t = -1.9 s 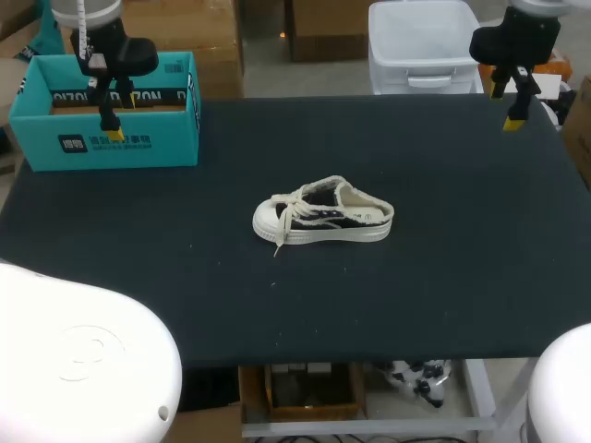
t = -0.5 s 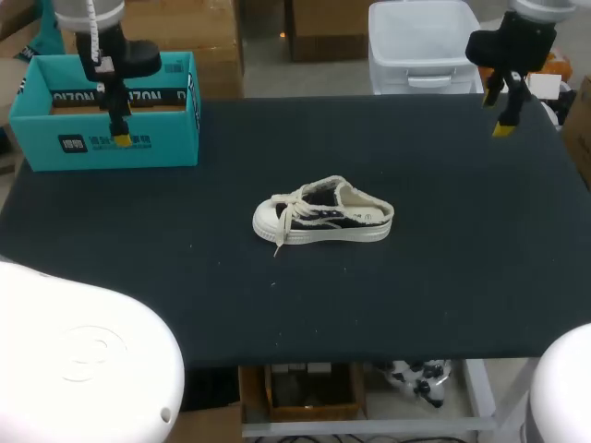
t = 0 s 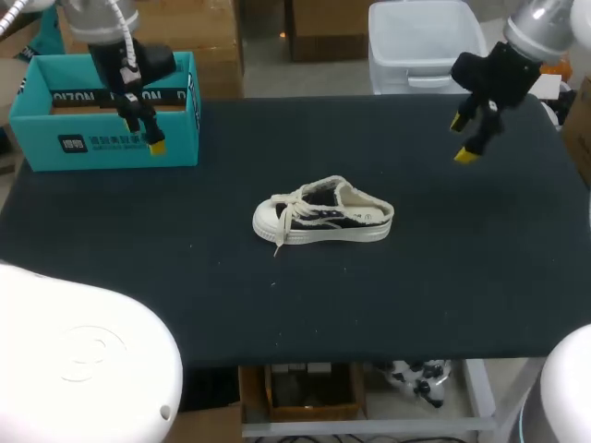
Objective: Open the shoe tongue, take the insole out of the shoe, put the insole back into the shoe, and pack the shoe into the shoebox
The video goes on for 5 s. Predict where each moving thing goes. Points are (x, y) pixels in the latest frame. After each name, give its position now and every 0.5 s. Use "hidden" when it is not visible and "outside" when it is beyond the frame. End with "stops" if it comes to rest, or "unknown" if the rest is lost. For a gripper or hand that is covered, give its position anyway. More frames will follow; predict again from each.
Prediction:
robot's left gripper: (146, 135) (153, 144) (173, 156) (198, 176) (214, 185) (227, 190) (232, 194) (236, 196) (242, 197) (259, 193) (300, 190)
robot's right gripper: (460, 140) (457, 150) (424, 165) (403, 194) (397, 208) (387, 219) (381, 221) (375, 222) stops

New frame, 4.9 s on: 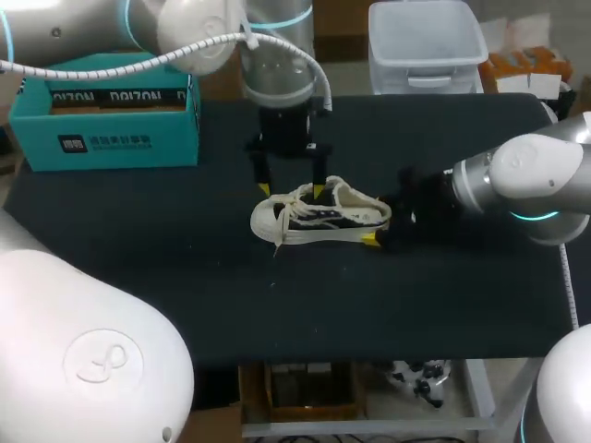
robot's left gripper: (293, 188) (320, 190) (325, 193) (323, 191) (300, 190) (275, 191) (273, 189) (284, 165) (297, 160) (313, 169) (326, 183)

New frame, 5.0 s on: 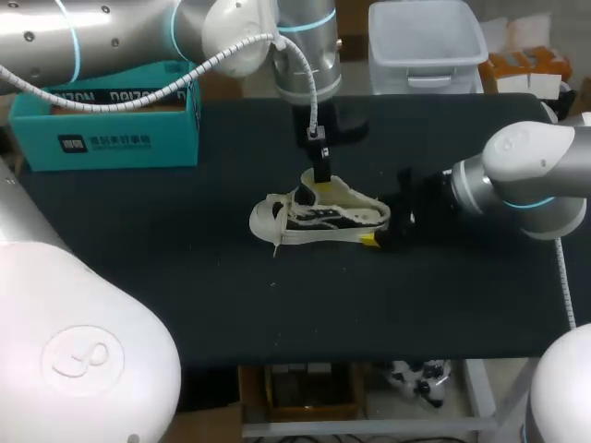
blue and white insole: (322, 219) (322, 219) (322, 219) (322, 220) (322, 220) (322, 220) (323, 218) (325, 215) (326, 213) (331, 206) (335, 194)
robot's left gripper: (326, 183) (326, 206) (324, 219) (327, 225) (329, 227) (329, 226) (333, 215) (337, 207) (339, 203) (346, 191) (340, 183)

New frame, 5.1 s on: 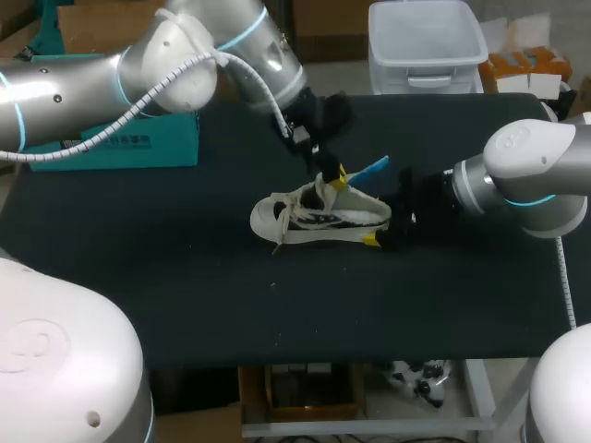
black and white canvas shoe: (320, 214) (322, 214) (324, 214) (324, 213) (324, 213) (323, 212) (322, 211) (320, 209) (312, 216) (306, 224) (312, 226)
blue and white insole: (335, 191) (339, 173) (316, 162) (259, 168) (221, 182) (209, 189) (208, 185) (208, 180) (214, 173) (221, 168) (228, 172)
robot's left gripper: (341, 177) (347, 155) (311, 139) (247, 150) (210, 165) (195, 176) (192, 177) (197, 163) (209, 147) (217, 147) (224, 148)
robot's right gripper: (371, 223) (388, 220) (402, 188) (374, 167) (349, 173) (340, 182) (335, 185) (333, 180) (329, 195) (325, 205) (333, 204)

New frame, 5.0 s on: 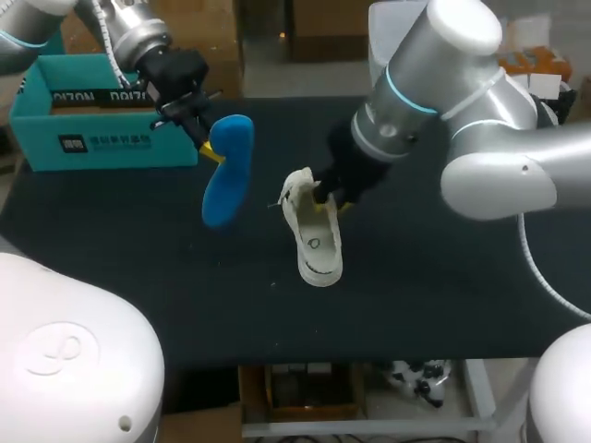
blue and white insole: (228, 172) (231, 172) (235, 173) (249, 186) (260, 192) (287, 194) (297, 213) (308, 227) (311, 226) (316, 226) (321, 224)
robot's left gripper: (224, 148) (231, 143) (230, 151) (244, 163) (257, 168) (282, 171) (292, 192) (305, 207) (309, 209) stops
robot's right gripper: (333, 204) (346, 199) (352, 187) (360, 189) (359, 195) (362, 201) (359, 217) (351, 217) (338, 224) stops

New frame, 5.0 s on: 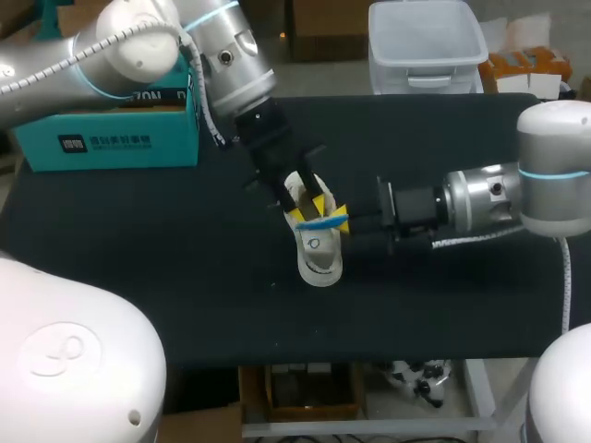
blue and white insole: (321, 224) (329, 227) (333, 228) (334, 227) (330, 231) (323, 237) (322, 239) stops
robot's left gripper: (312, 212) (283, 172) (278, 151) (277, 150) (260, 183) (258, 191) (261, 199) (271, 210) (279, 225) (299, 223) (307, 223)
robot's right gripper: (335, 224) (343, 227) (342, 224) (342, 226) (339, 229) (335, 232) (337, 239) (334, 236) stops

